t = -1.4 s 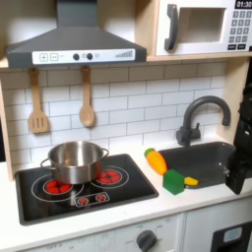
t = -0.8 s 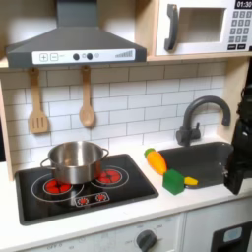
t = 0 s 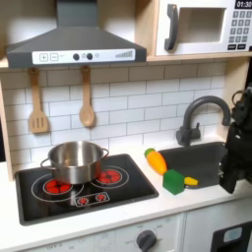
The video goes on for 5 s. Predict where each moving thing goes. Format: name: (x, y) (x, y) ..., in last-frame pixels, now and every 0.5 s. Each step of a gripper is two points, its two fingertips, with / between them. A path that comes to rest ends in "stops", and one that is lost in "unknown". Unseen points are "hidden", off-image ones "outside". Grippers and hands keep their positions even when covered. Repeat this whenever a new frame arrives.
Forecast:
gripper: (227, 190)/(247, 182) (215, 174)/(231, 167) (206, 162)/(221, 156) (203, 166)/(217, 159) (192, 168)/(206, 161) (187, 177)/(199, 169) (187, 178)/(200, 170) (187, 178)/(200, 170) (187, 178)/(200, 170) (181, 175)/(194, 167) (184, 173)/(195, 165)

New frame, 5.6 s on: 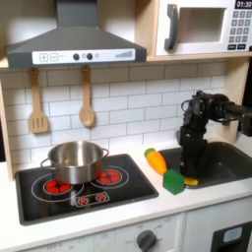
yellow pentagonal block: (189, 188) (189, 188) (189, 188) (189, 188) (189, 188) (188, 188) (187, 187) (184, 180) (181, 171) (183, 168) (189, 169)
gripper: (185, 176)/(195, 169) (181, 184)/(191, 177) (182, 191)/(194, 184) (179, 193)/(192, 186) (177, 194)/(189, 187) (175, 193)/(182, 188) (173, 190)/(181, 185) (174, 180)/(182, 176) (170, 170)/(178, 165) (174, 170)/(182, 165) (181, 170)/(190, 166)

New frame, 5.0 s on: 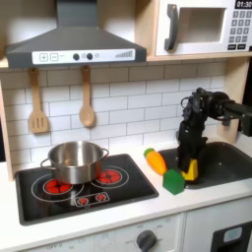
yellow pentagonal block: (189, 169) (192, 165) (193, 151) (181, 143) (167, 140) (154, 136) (146, 137) (133, 150) (130, 161) (130, 169) (130, 172)
gripper: (181, 170)/(190, 166) (184, 166)/(193, 162) (183, 152)/(192, 147) (172, 144)/(181, 139) (157, 141)/(165, 136) (146, 138)/(154, 133) (136, 135)/(144, 129) (125, 153)/(133, 148) (120, 162)/(128, 157) (120, 171)/(129, 165) (124, 177)/(134, 172)

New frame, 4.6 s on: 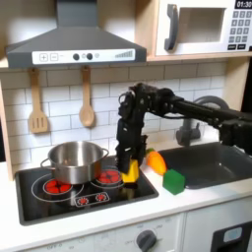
yellow pentagonal block: (130, 170) (130, 173) (131, 176) stops
gripper: (121, 172)/(131, 167) (123, 177)/(134, 172) (119, 179)/(132, 172) (119, 177)/(132, 170) (118, 172)/(130, 164) (117, 165)/(129, 156) (126, 172)/(139, 164) (133, 172)/(146, 163) (144, 170)/(157, 161) (149, 162)/(162, 154) (147, 165)/(162, 158)

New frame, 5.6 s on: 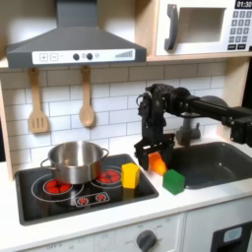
orange toy carrot: (156, 161) (156, 161) (156, 161) (156, 161) (155, 162) (154, 162) (150, 162) (147, 161) (145, 155) (142, 150) (138, 152)
gripper: (143, 168)/(160, 162) (150, 169)/(166, 162) (151, 168)/(166, 161) (148, 167)/(163, 160) (147, 169)/(161, 162) (146, 169)/(160, 163) (148, 168)/(155, 164) (147, 167)/(155, 164) (148, 158)/(149, 158) (145, 155)/(149, 153) (139, 160)/(152, 153)

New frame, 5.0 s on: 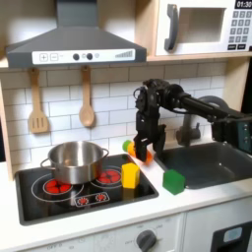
orange toy carrot: (138, 152) (137, 153) (137, 152) (137, 152) (137, 152) (136, 152) (136, 152) (137, 150) (137, 142) (131, 140) (125, 138)
gripper: (139, 160)/(152, 153) (139, 161)/(151, 154) (134, 161)/(146, 154) (131, 158)/(142, 151) (129, 160)/(141, 153) (130, 160)/(140, 154) (131, 161)/(139, 155) (133, 159)/(141, 153) (136, 149)/(144, 143) (129, 148)/(138, 142) (122, 150)/(131, 144)

